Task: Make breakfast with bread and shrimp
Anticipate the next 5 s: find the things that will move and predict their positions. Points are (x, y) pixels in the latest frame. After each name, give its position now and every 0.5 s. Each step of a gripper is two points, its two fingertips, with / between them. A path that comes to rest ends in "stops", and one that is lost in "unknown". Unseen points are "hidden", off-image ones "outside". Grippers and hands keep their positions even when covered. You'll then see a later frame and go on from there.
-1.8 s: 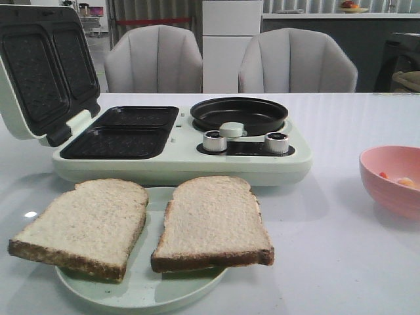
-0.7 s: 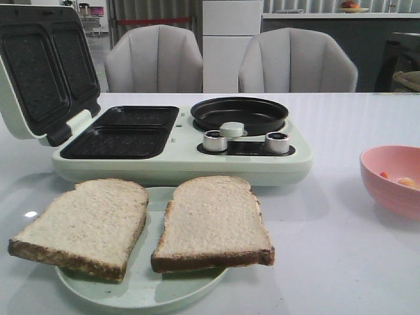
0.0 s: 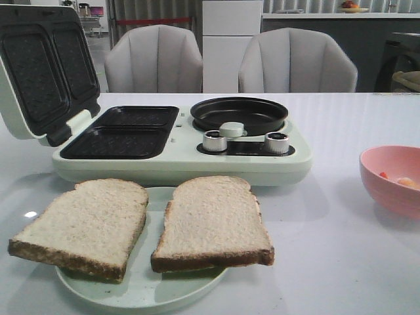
bread slice: (82, 226) (82, 226) (82, 226) (82, 226) (82, 226) (82, 226) (85, 221) (91, 185) (96, 92) (121, 59) (142, 72)
robot's left gripper: outside outside outside outside (12, 195)/(3, 270) (55, 204)/(45, 268) (45, 210)/(40, 245) (20, 146)/(22, 165) outside outside (104, 29)/(108, 40)

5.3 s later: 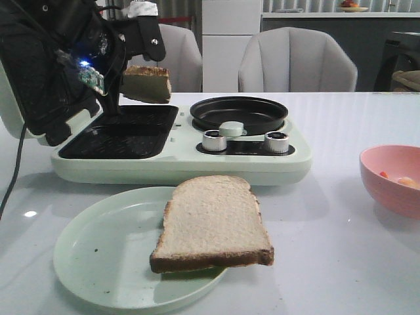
bread slice: (143, 84) (150, 94) (144, 112) stops
bread slice: (213, 224) (213, 224) (213, 224) (213, 224) (213, 224) (213, 224) (213, 224) (212, 224) (211, 226) (195, 177) (157, 72)
robot's left gripper: (108, 47)/(112, 56) (118, 60)/(124, 74) (98, 64)/(108, 94) (79, 30)/(106, 62) (13, 36)/(61, 56) outside outside stops
robot's right gripper: outside outside outside outside outside outside (349, 155)/(395, 182) (247, 207)/(282, 232) (230, 205)/(254, 223) (228, 177)/(244, 189) (171, 35)/(185, 51)

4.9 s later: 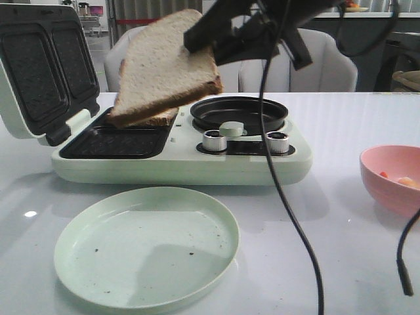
bread slice: (165, 70) (120, 83) (120, 121) (123, 130) stops
robot's right gripper: (186, 42)/(200, 58) (138, 68)/(151, 80) (125, 92)/(152, 114) (163, 39)/(190, 53) outside outside outside stops

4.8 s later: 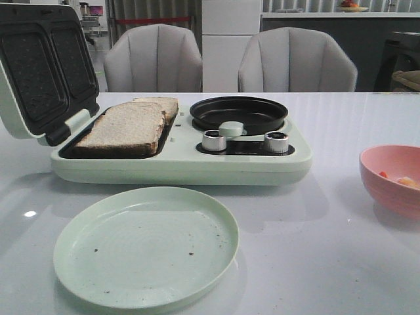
mint green sandwich maker lid: (46, 73) (50, 70) (90, 88) (115, 102) (117, 106) (118, 111) stops
robot's left gripper: outside outside (44, 16)/(49, 11) outside outside outside outside stops

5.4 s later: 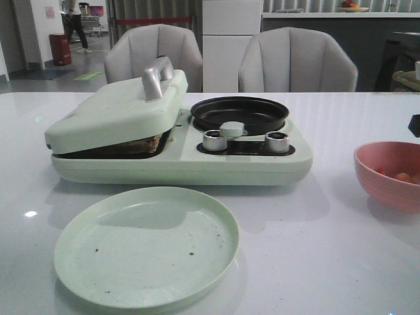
pink bowl: (400, 177) (392, 146) (346, 29) (275, 2) (265, 13) (255, 24) (261, 34) (259, 6) (258, 5) (257, 11) (263, 9)
shrimp pieces: (400, 179) (393, 152) (339, 37) (270, 6) (261, 29) (252, 51) (258, 65) (255, 16) (253, 21) (250, 39) (249, 77)
robot's right gripper: outside outside outside outside outside outside outside outside (252, 3)/outside outside outside

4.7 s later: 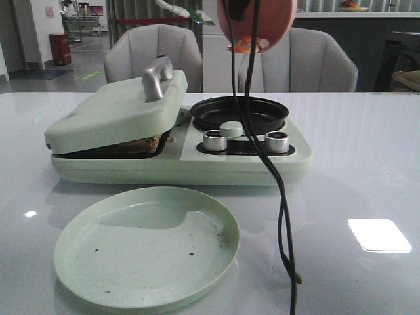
pink bowl: (257, 13) (264, 7) (285, 7) (384, 53) (416, 146) (411, 167) (408, 180) stops
shrimp pieces: (249, 45) (245, 92) (230, 121) stops

